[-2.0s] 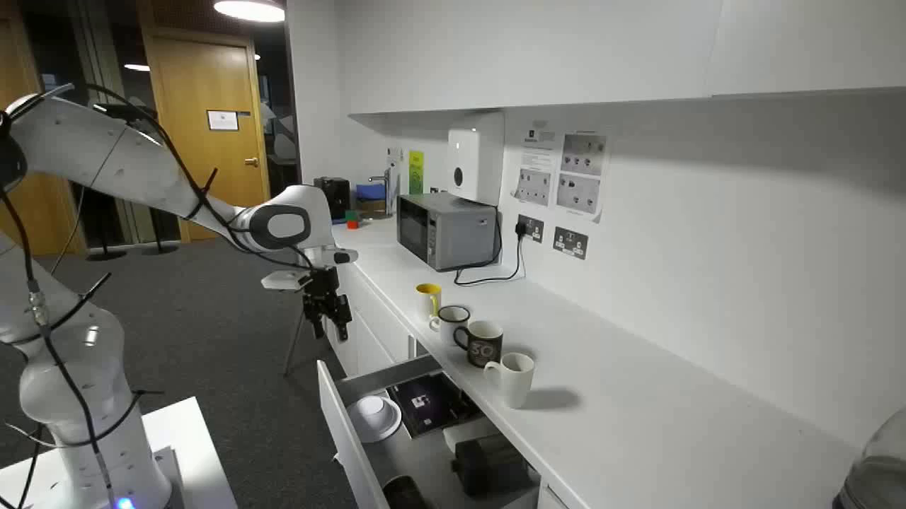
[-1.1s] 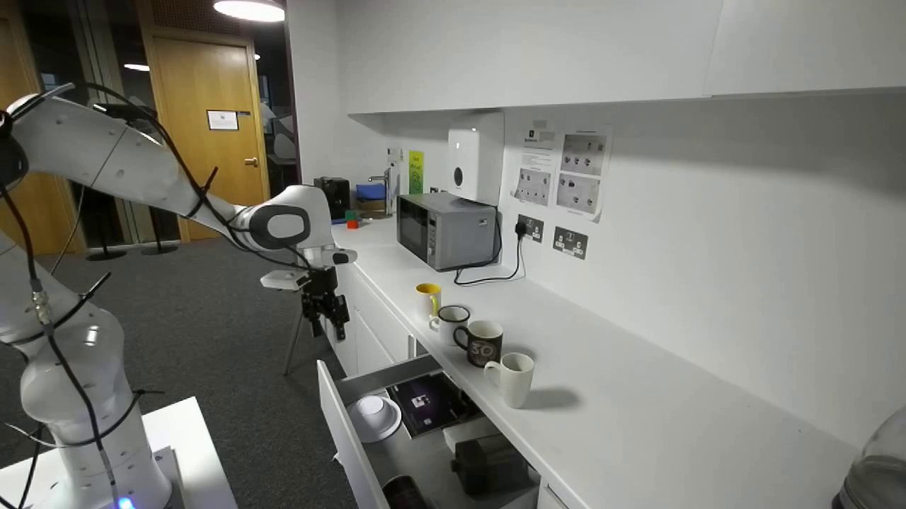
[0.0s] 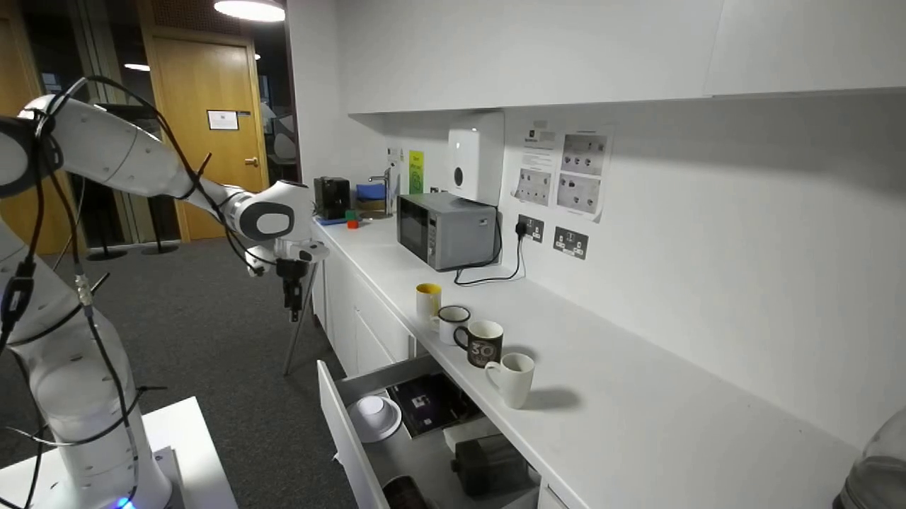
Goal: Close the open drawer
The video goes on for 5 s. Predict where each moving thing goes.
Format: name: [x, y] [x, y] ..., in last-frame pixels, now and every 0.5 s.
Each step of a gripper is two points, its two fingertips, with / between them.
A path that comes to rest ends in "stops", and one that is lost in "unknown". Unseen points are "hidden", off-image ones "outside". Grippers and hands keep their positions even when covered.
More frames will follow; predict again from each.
white drawer: [422, 438] [422, 438] [422, 438] [422, 438] [422, 438] [422, 438] [432, 437] [444, 436] stops
gripper: [296, 322]/[291, 308] [296, 348]/[292, 332] [290, 370]/[287, 353] [293, 386]/[292, 367] [306, 395]/[303, 376] [322, 399]/[317, 380] [341, 388]/[334, 371] [359, 371]/[351, 354] [358, 375]/[350, 358] [362, 373]/[354, 356] [369, 377]/[360, 361]

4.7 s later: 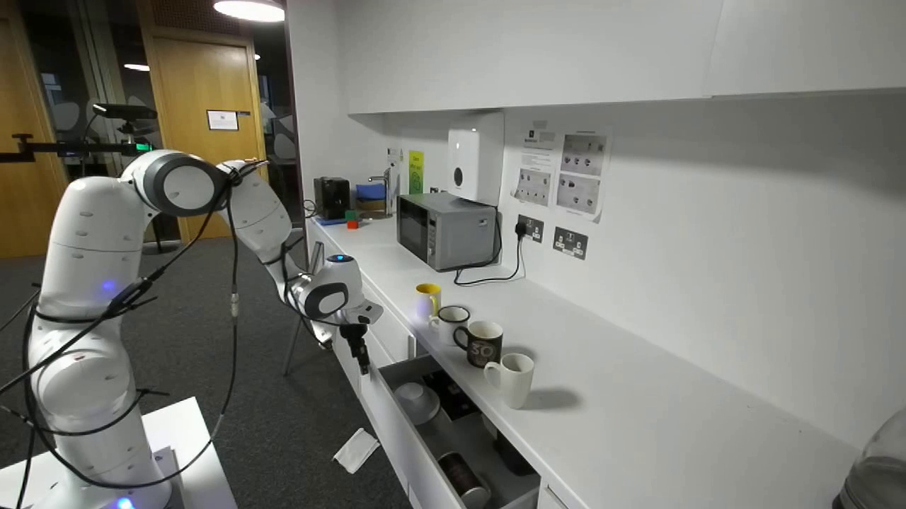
white drawer: [449, 436] [452, 435] [455, 435] [459, 434] [461, 433] [462, 433] stops
gripper: [366, 372]/[357, 356] [372, 378]/[362, 362] [384, 371]/[373, 356] [391, 365]/[379, 351] [393, 367]/[381, 353] [397, 364]/[386, 351] [401, 363]/[389, 350] [404, 364]/[392, 351] stops

